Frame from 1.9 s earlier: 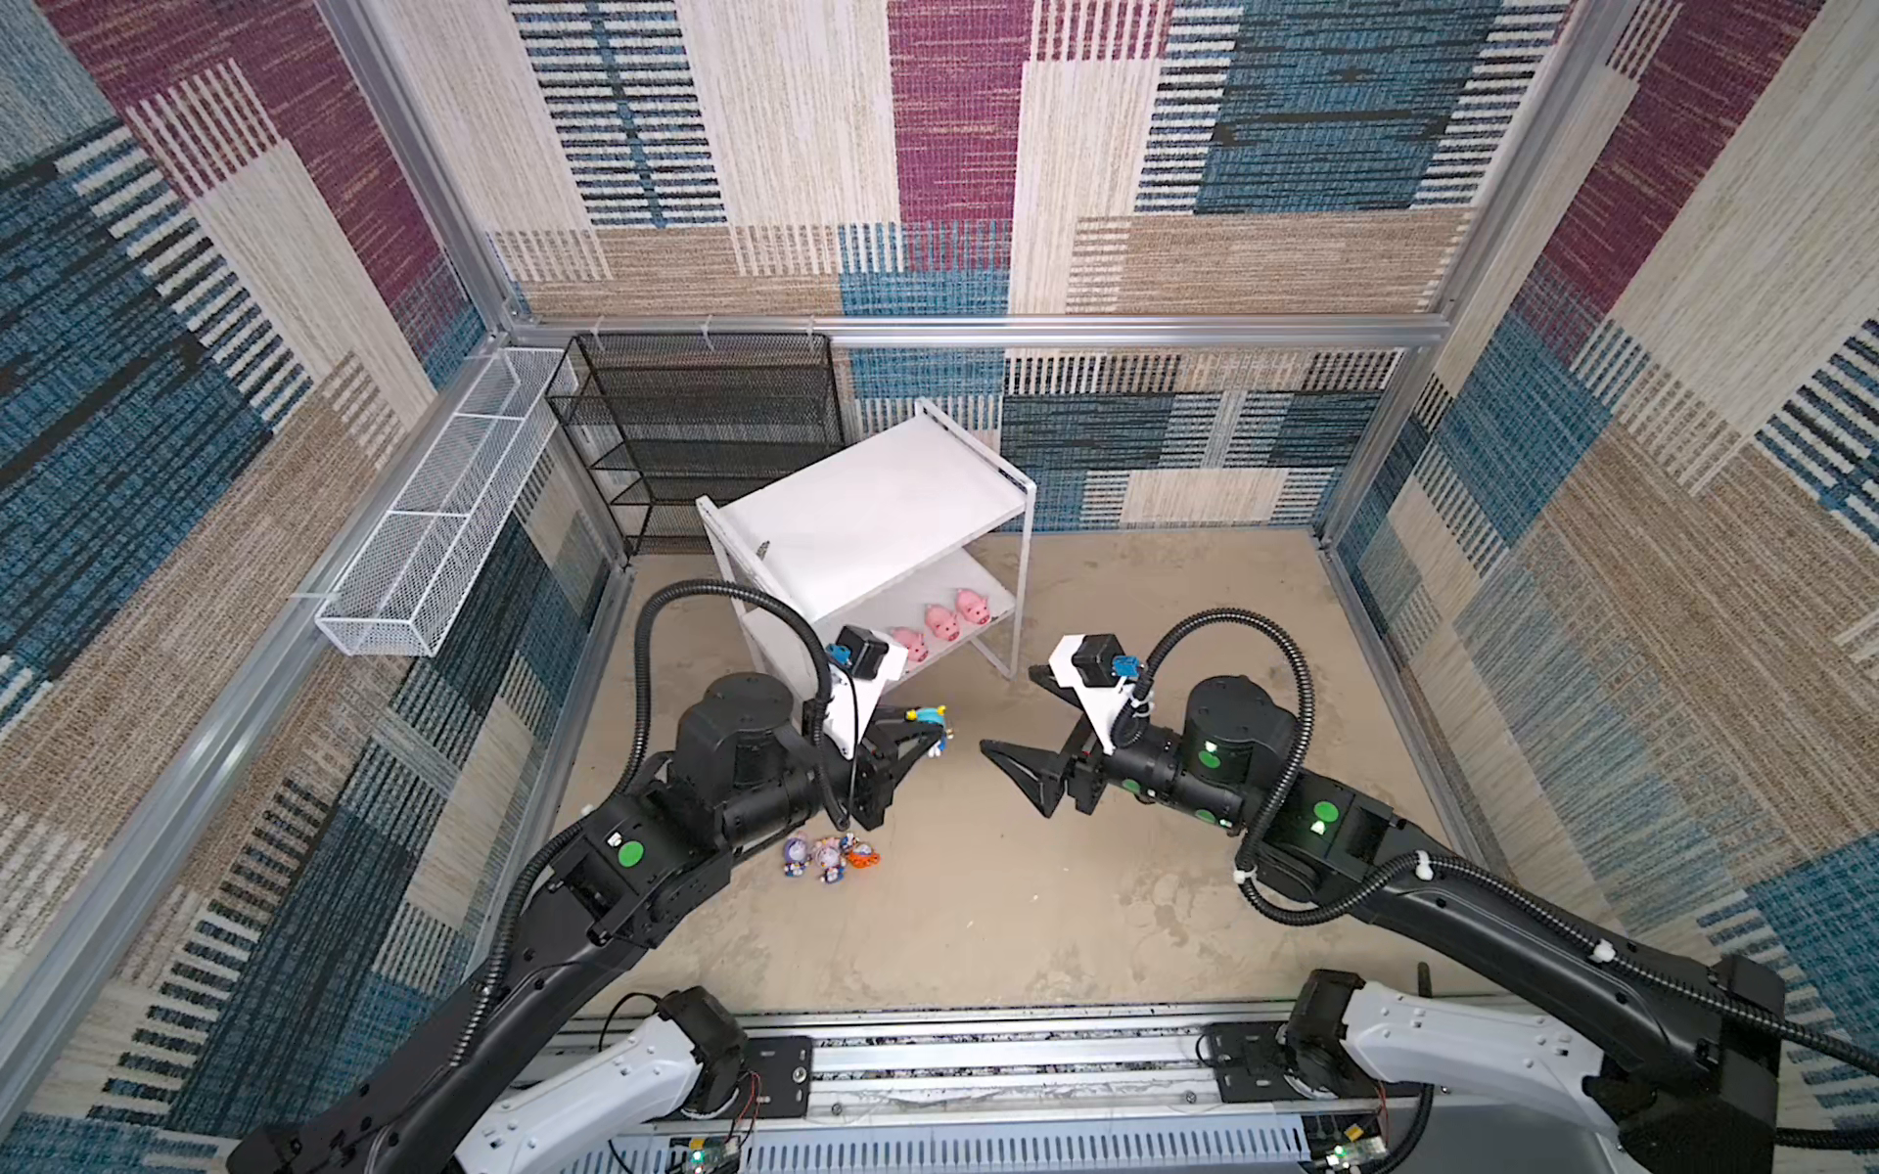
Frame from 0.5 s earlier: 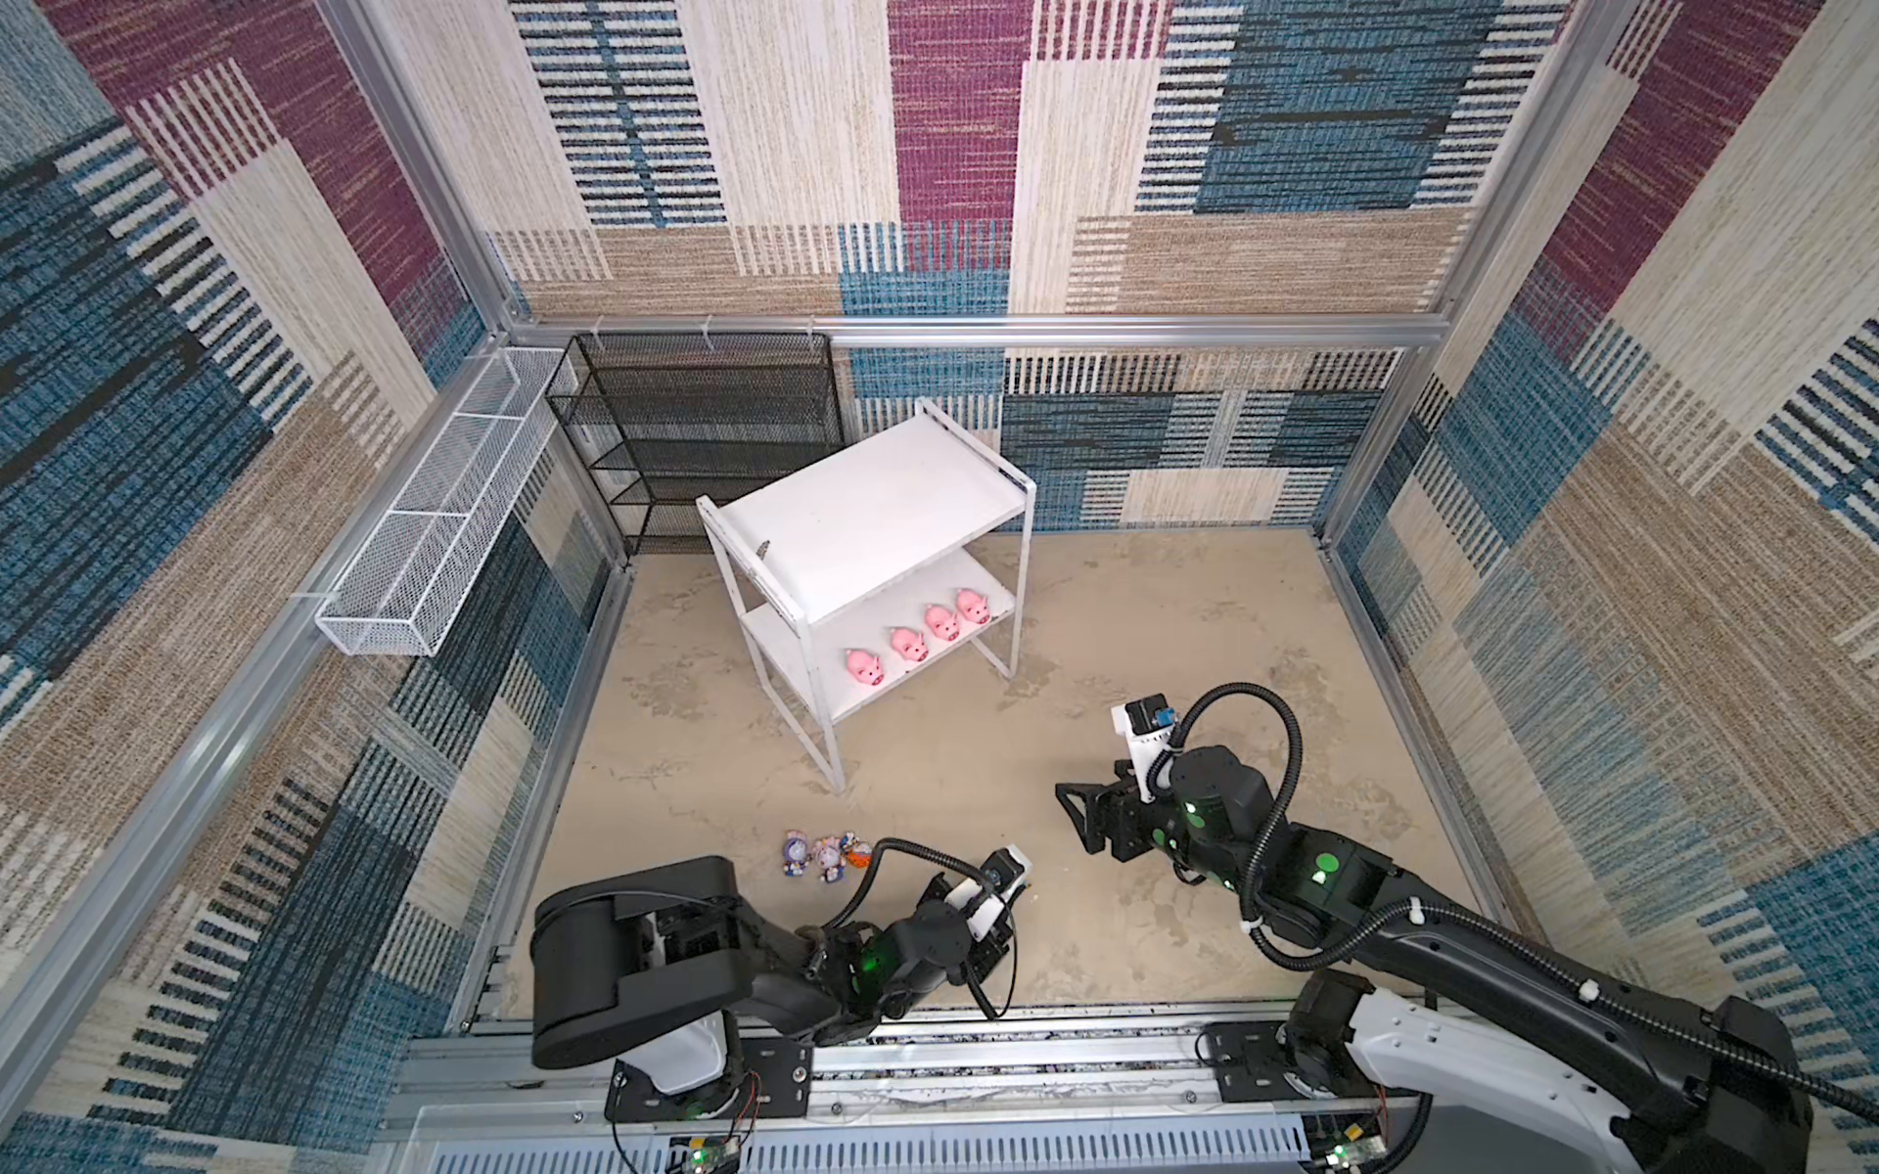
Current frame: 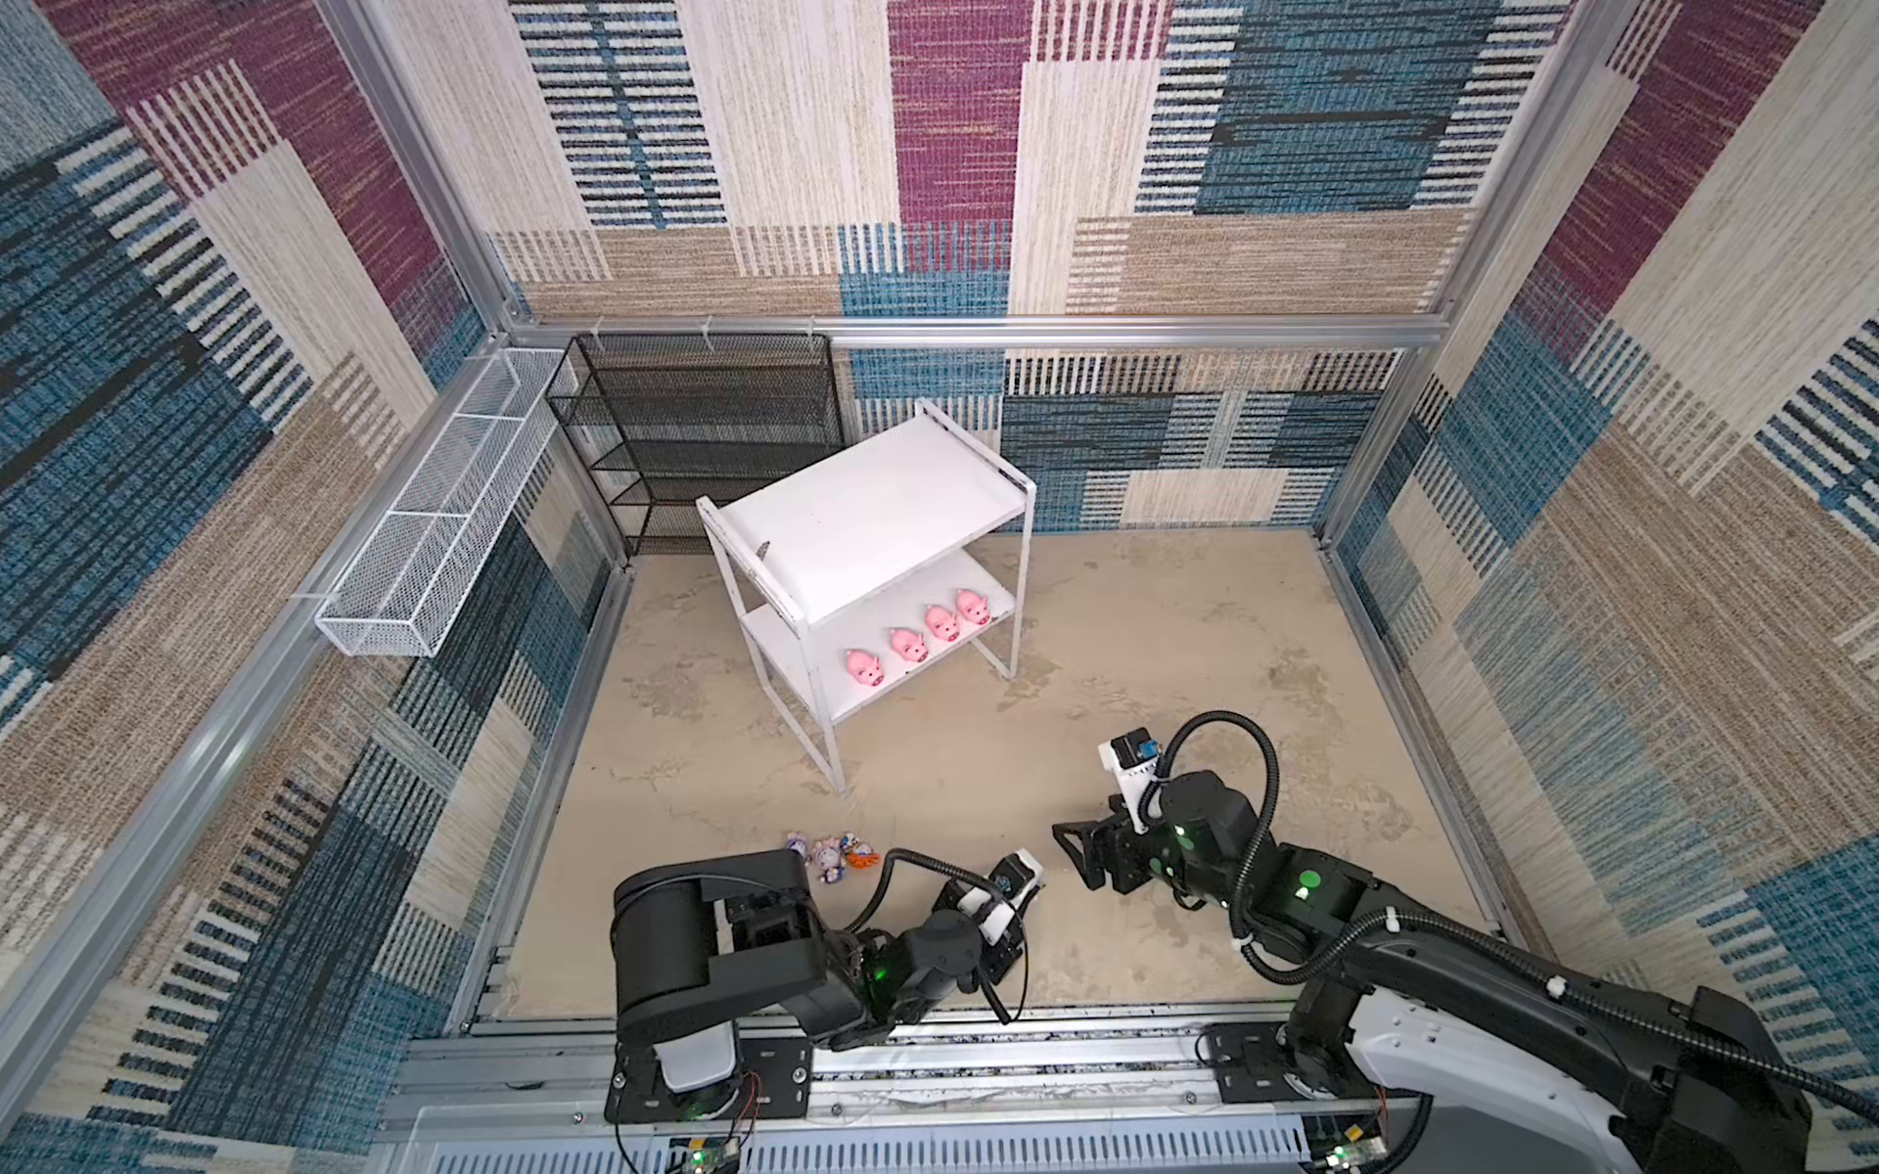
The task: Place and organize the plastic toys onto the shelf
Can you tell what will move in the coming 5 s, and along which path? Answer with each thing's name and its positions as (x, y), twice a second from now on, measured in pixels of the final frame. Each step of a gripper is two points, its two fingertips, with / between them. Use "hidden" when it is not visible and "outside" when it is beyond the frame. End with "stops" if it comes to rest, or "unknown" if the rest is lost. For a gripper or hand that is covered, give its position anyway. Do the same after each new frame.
teal and yellow toy figure: hidden hidden hidden (1028, 886) (1028, 886) (1028, 886) (1016, 860) (941, 707) (876, 577) hidden hidden
robot's left gripper: (1026, 878)/(1035, 889) (1023, 875)/(1041, 895) (1020, 837)/(1062, 878) (919, 773)/(997, 833) (835, 772)/(913, 833) (797, 782)/(876, 841) (777, 781)/(859, 837) (753, 780)/(839, 831) (745, 780)/(833, 830) (758, 777)/(842, 832) (796, 731)/(877, 803)
robot's right gripper: (1055, 830)/(1109, 803) (1052, 841)/(1105, 812) (1051, 853)/(1104, 822) (1039, 904)/(1088, 870) (1015, 910)/(1054, 876) (1015, 897)/(1036, 878) (1002, 866)/(1017, 850) (951, 705)/(963, 685) (873, 581)/(882, 557) (863, 586)/(870, 562) (919, 714)/(920, 690)

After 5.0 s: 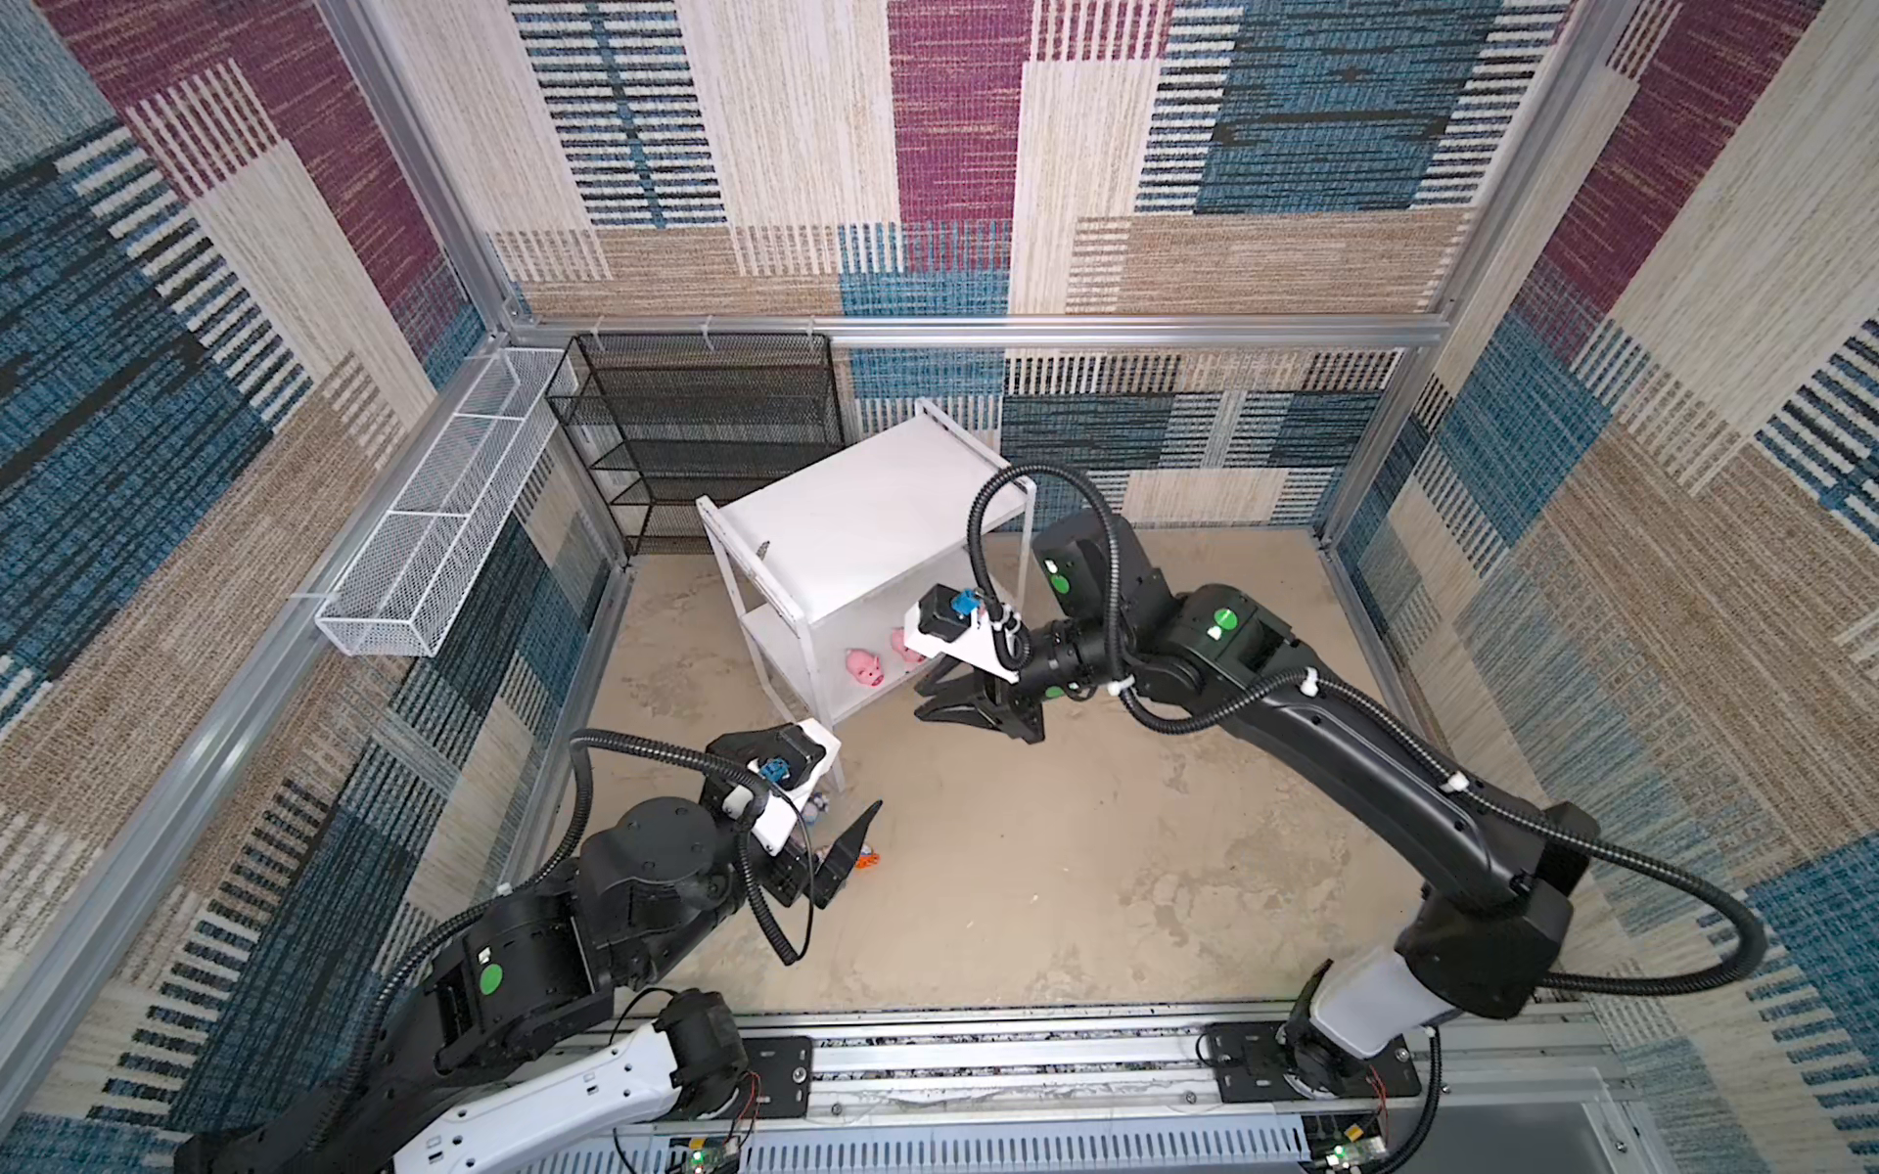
robot's left gripper: (796, 732)/(877, 803) (760, 763)/(844, 826) (750, 769)/(835, 829) stops
robot's right gripper: (919, 714)/(920, 690) (935, 859)/(944, 824) (853, 840)/(887, 803) (847, 843)/(886, 807) (857, 876)/(892, 833) (879, 880)/(912, 836) (898, 825)/(937, 789) (883, 863)/(913, 830) (867, 852)/(892, 828) (852, 860)/(870, 840) (847, 852)/(871, 826)

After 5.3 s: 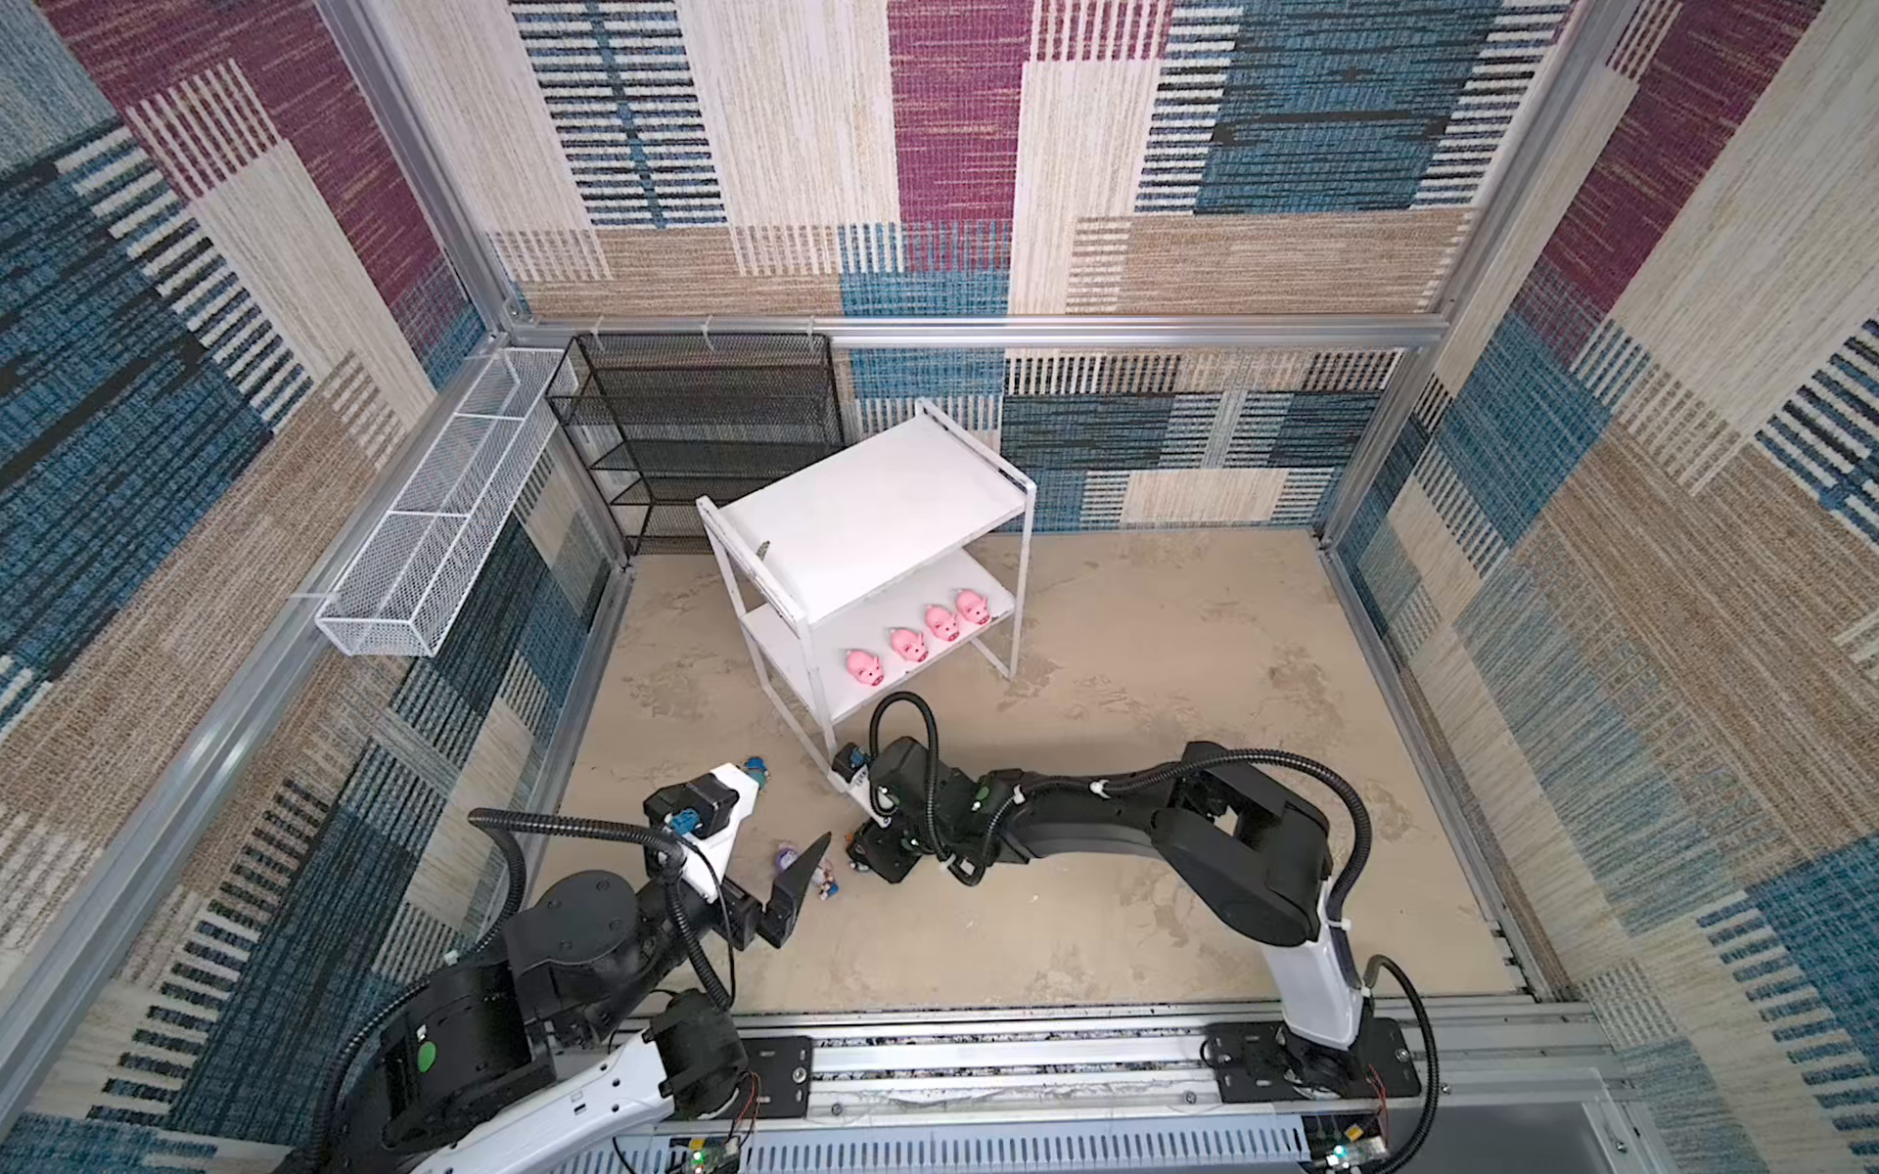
orange-maned toy figure: (857, 851) (880, 804) (903, 758) (887, 697) (862, 633) (837, 569) (831, 568) (827, 565) (822, 561) (813, 555) (804, 549)
robot's left gripper: (744, 774)/(828, 835) (744, 774)/(828, 835) (742, 774)/(826, 835) (733, 775)/(819, 836) (751, 723)/(841, 790) stops
robot's right gripper: (852, 851)/(871, 831) (882, 842)/(899, 820) (901, 774)/(917, 744) (895, 608)/(917, 577) (844, 565)/(863, 533) (828, 577)/(844, 545) (820, 574)/(836, 543) (817, 579)/(837, 540) (826, 579)/(849, 533) (828, 550)/(856, 500) (837, 551)/(864, 503)

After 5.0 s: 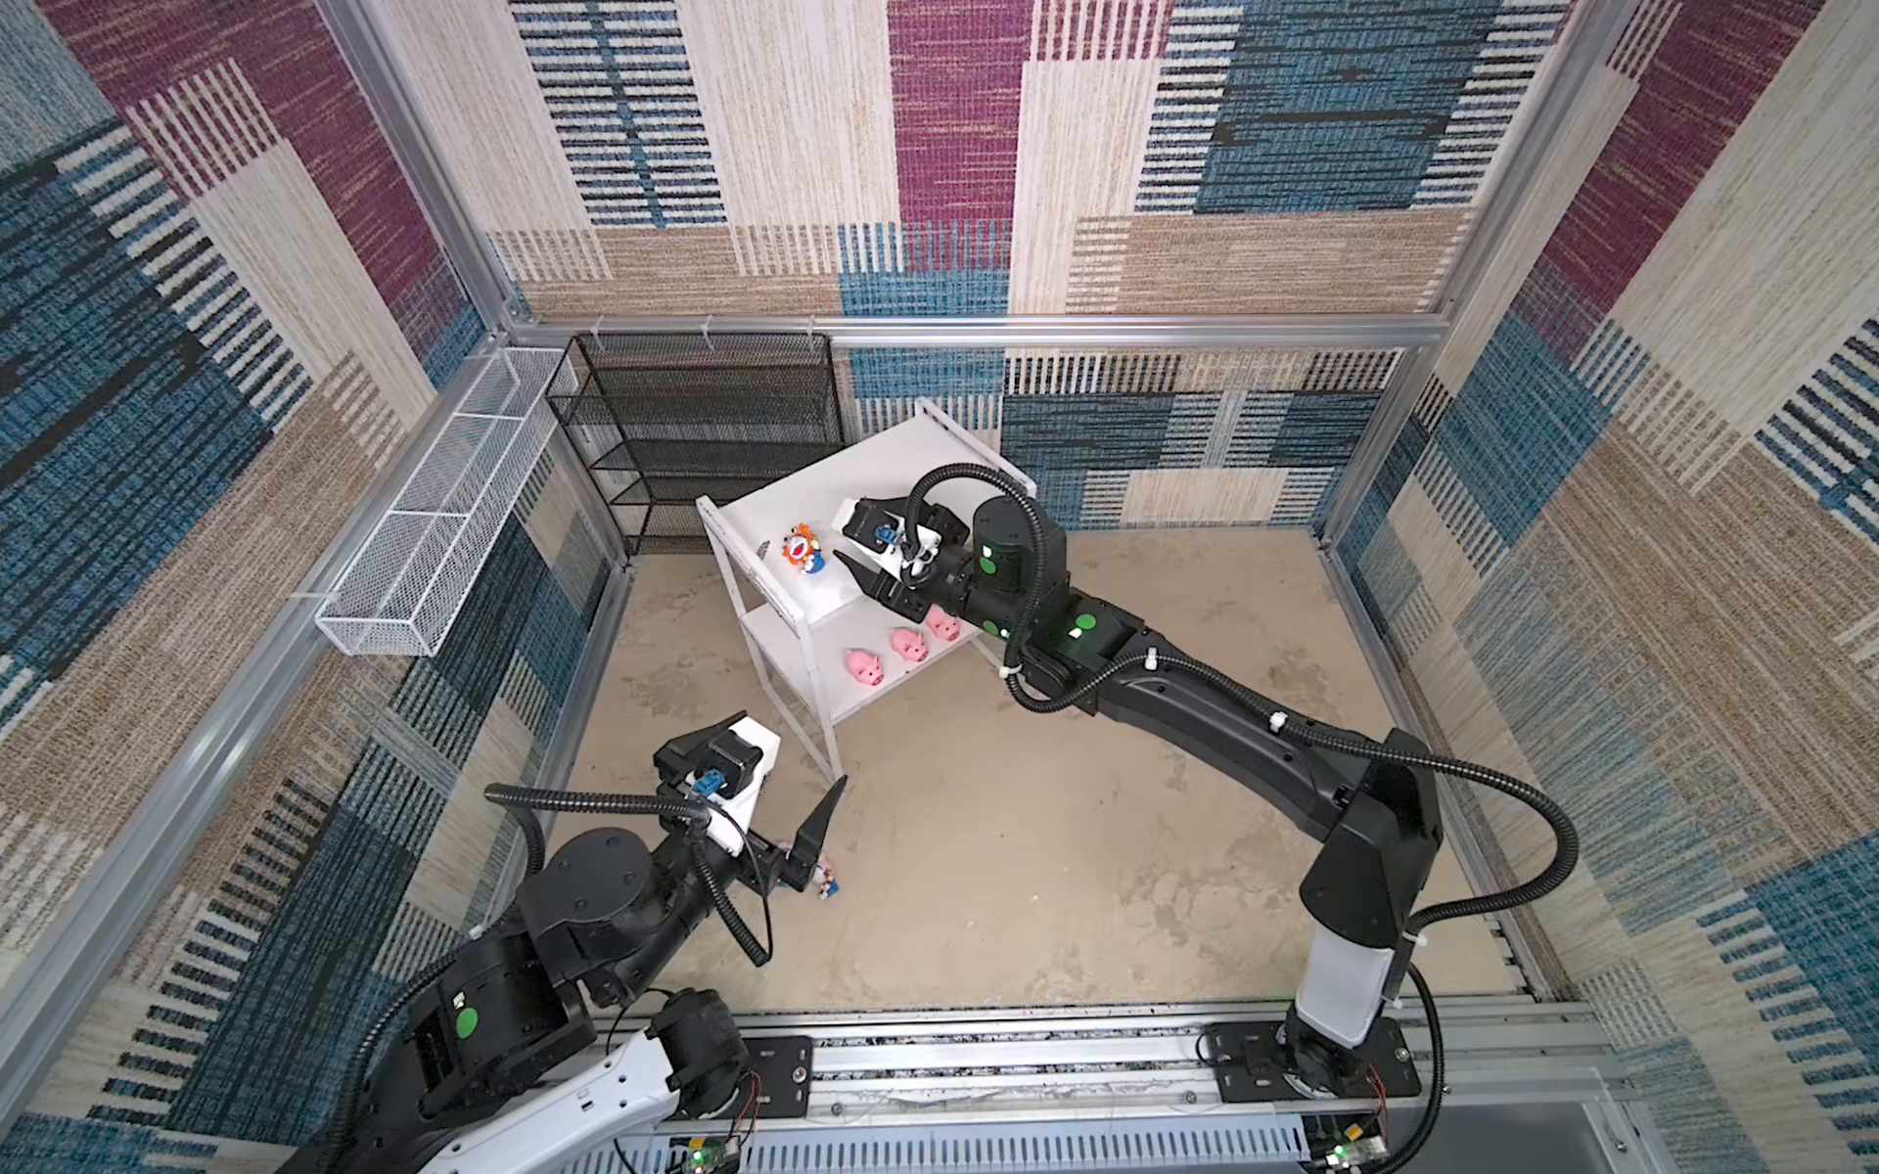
orange-maned toy figure: (804, 549) (804, 549) (804, 549) (804, 547) (804, 546) (799, 546) (809, 548) (878, 590) (961, 729) (971, 766) (958, 767)
robot's left gripper: (751, 718)/(843, 778) (748, 720)/(841, 779) (744, 721)/(837, 780) (738, 724)/(832, 783) (737, 725)/(831, 784) (735, 726)/(828, 785) (737, 724)/(830, 784) (778, 687)/(867, 754) (876, 733)/(925, 803) (941, 774)/(957, 807) (941, 788)/(945, 796)
robot's right gripper: (837, 551)/(864, 503) (812, 480)/(843, 432) (809, 526)/(838, 485) (799, 548)/(824, 512) (792, 562)/(815, 529) (792, 563)/(808, 541) (807, 542)/(818, 528) (886, 602)/(894, 583) (990, 758)/(990, 730) (976, 794)/(977, 763) (966, 786)/(969, 755)

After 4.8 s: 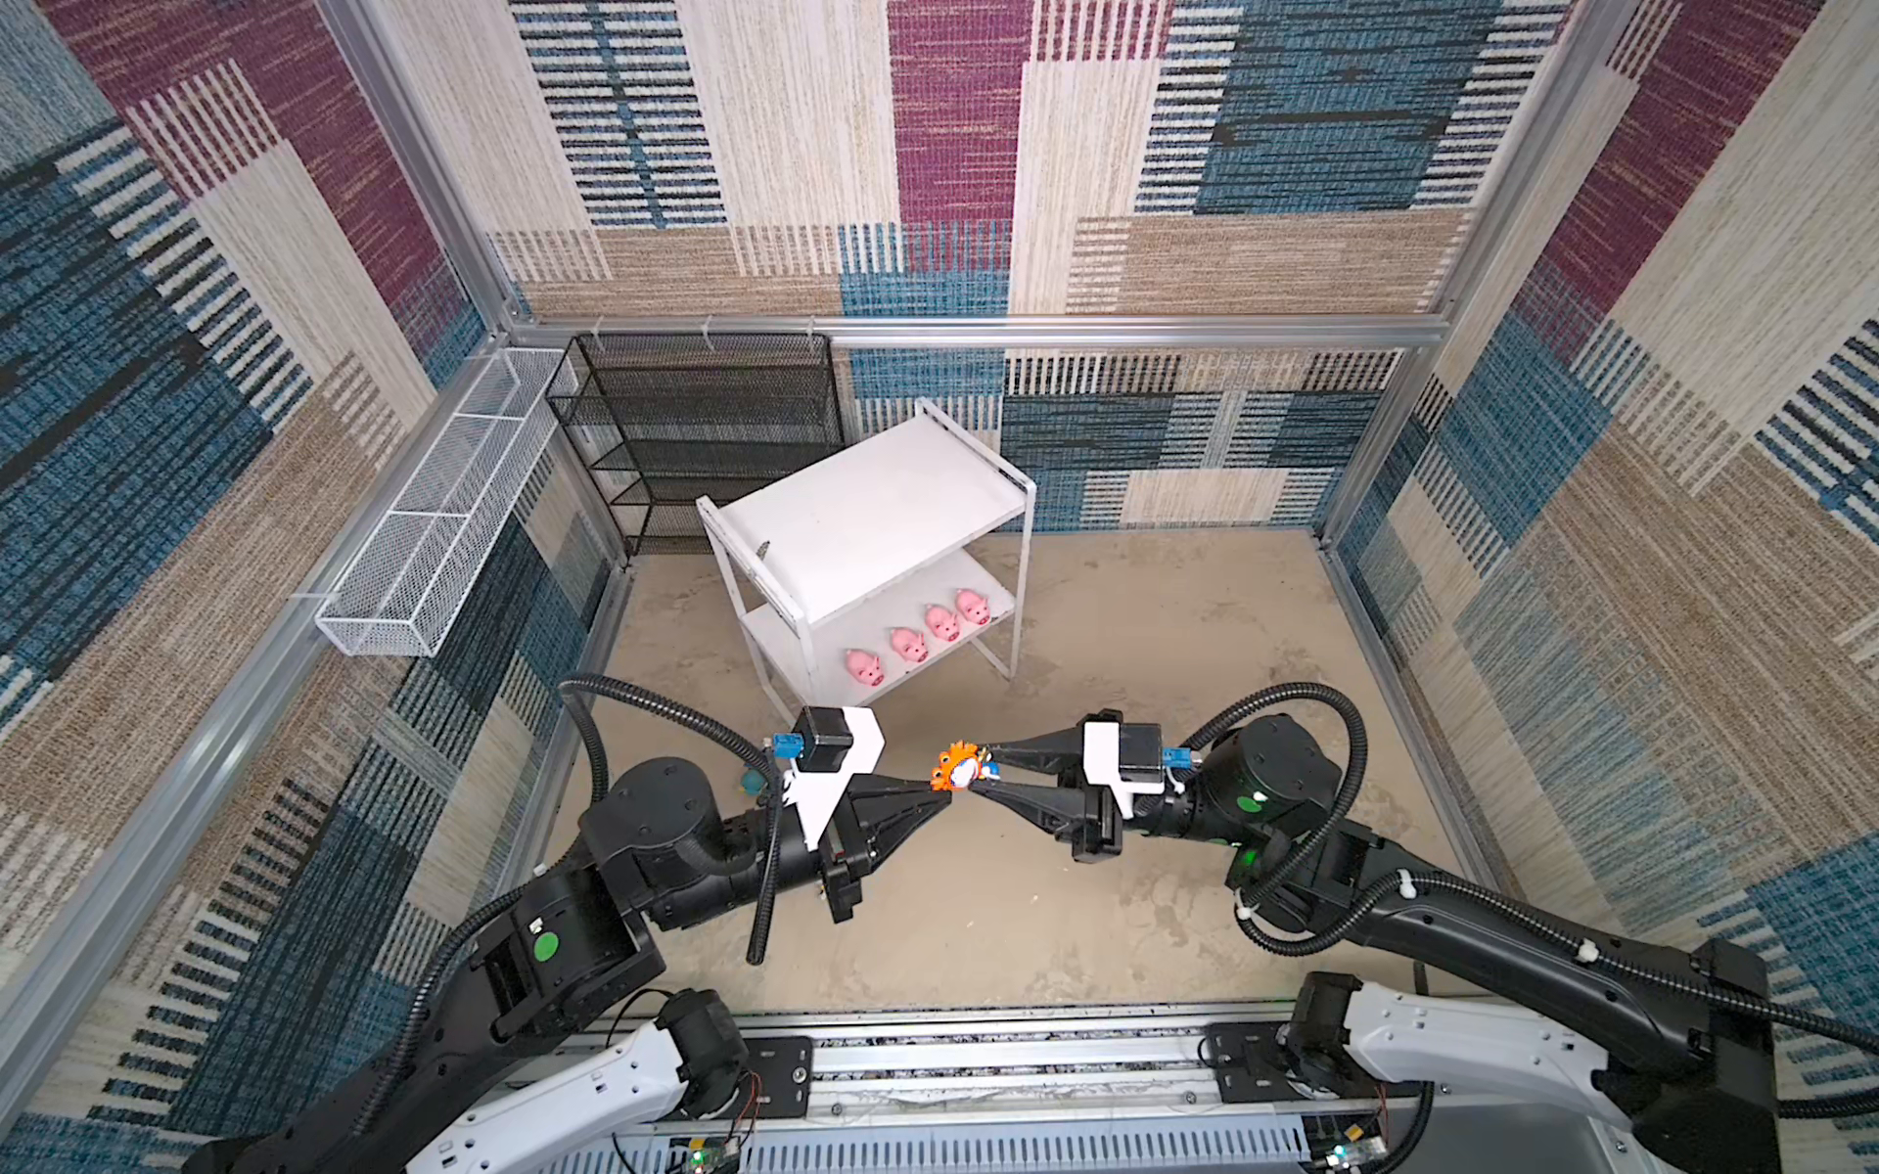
orange-maned toy figure: (960, 766) (954, 769) (953, 777) (919, 795) (913, 798) (916, 795) (917, 767) (919, 731) (880, 621) (843, 566) (837, 569)
robot's left gripper: (948, 791)/(950, 797) (932, 777)/(938, 788) (925, 784)/(927, 788) (898, 807)/(899, 811) (894, 810)/(896, 813) (897, 812)/(899, 815) (896, 808)/(898, 812) (836, 754)/(889, 833) (769, 752)/(847, 833) stops
robot's right gripper: (970, 784)/(973, 754) (959, 788)/(962, 759) (940, 804)/(945, 743) (925, 809)/(924, 736) (917, 822)/(912, 769) (912, 821)/(906, 775) (908, 818)/(903, 783) (912, 750)/(911, 718) (869, 612)/(870, 583) (838, 581)/(839, 556) (832, 588)/(833, 564)

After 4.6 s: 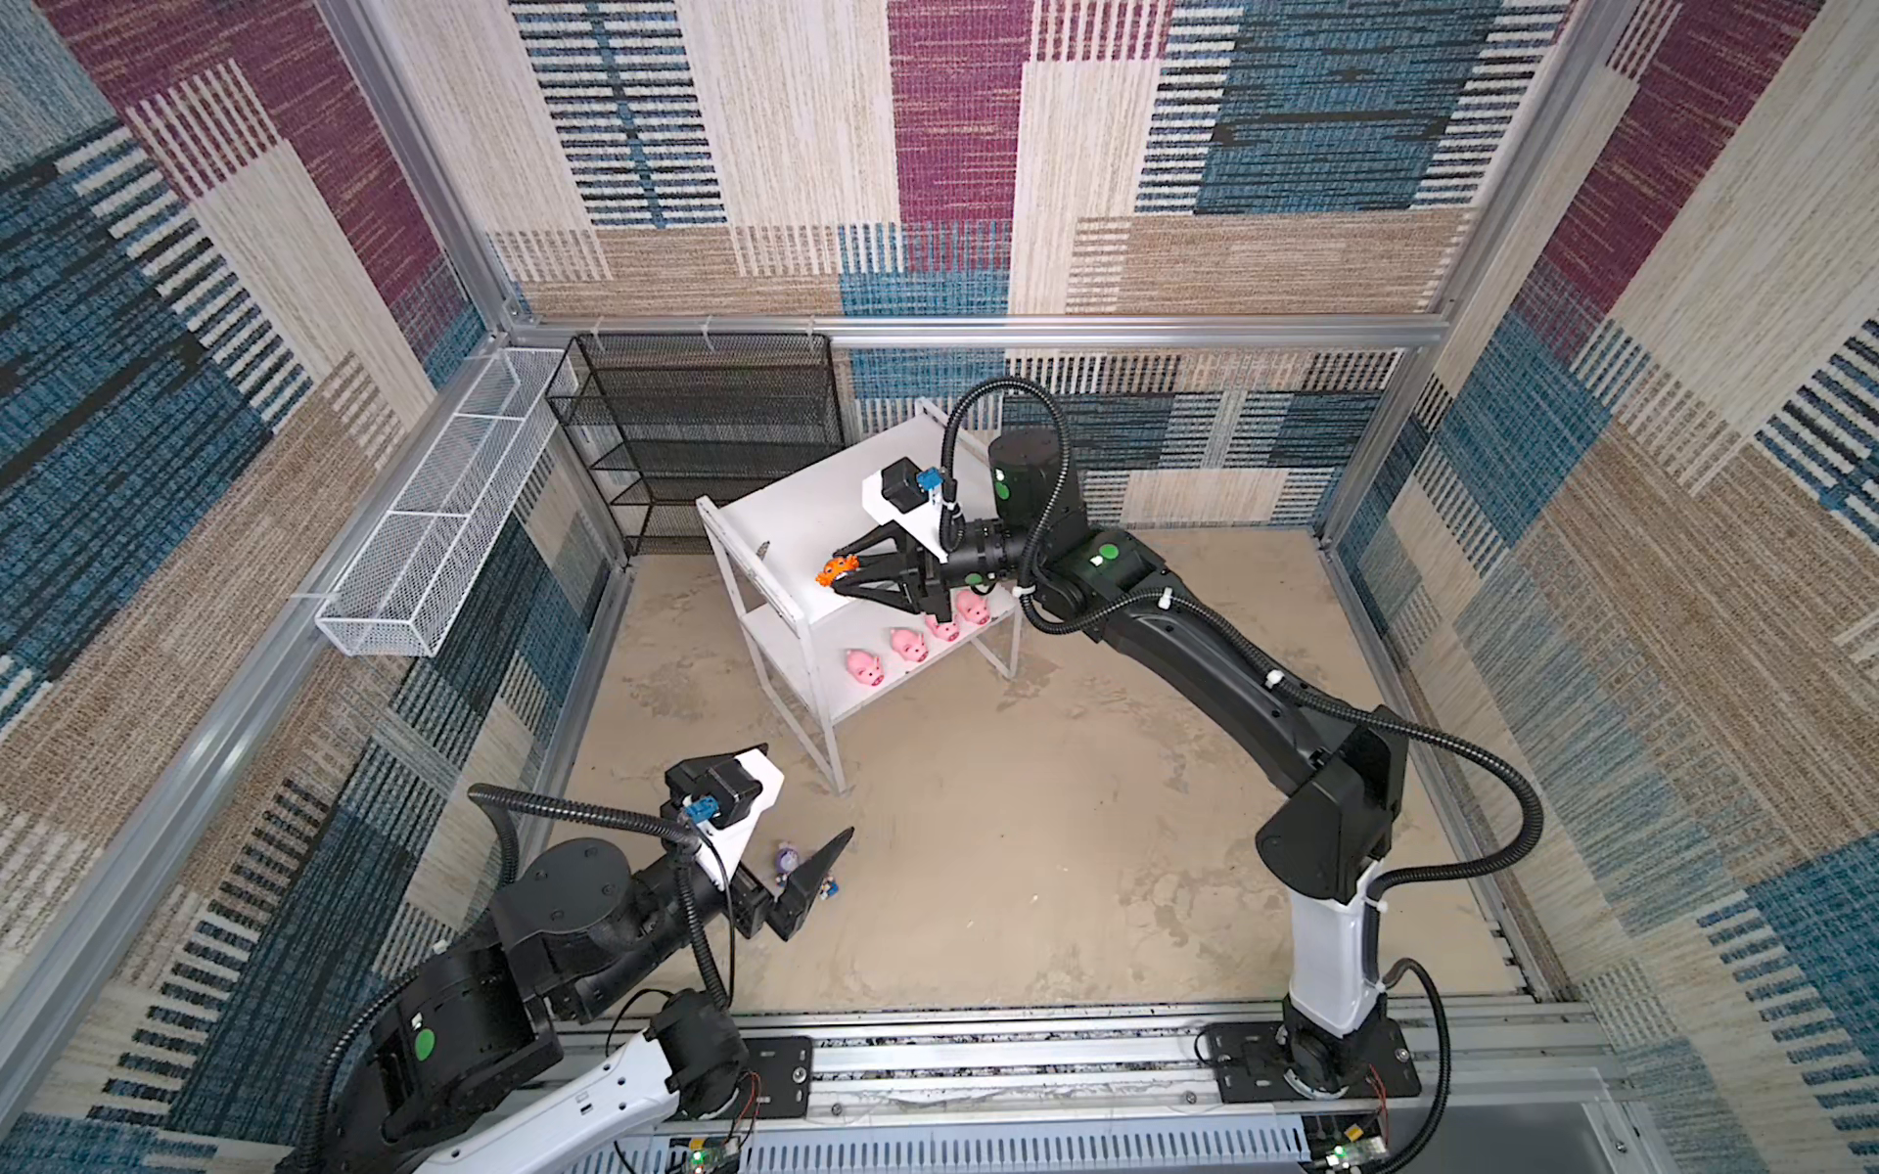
robot's left gripper: (772, 752)/(851, 830) (773, 753)/(852, 830) (772, 753)/(851, 830) (772, 753)/(851, 830) (772, 753)/(851, 830) (764, 746)/(850, 809) (709, 789)/(805, 796) (709, 822)/(799, 802) (733, 826)/(807, 790) (711, 827)/(764, 784) (723, 801)/(765, 766)
robot's right gripper: (836, 584)/(837, 559) (831, 587)/(832, 563) (833, 581)/(834, 558) (834, 576)/(834, 551) (836, 577)/(836, 545) (862, 584)/(865, 533) (948, 635)/(973, 553) (978, 644)/(1018, 571) (977, 634)/(1020, 567) (1014, 687)/(1058, 613) (1025, 726)/(1064, 648)

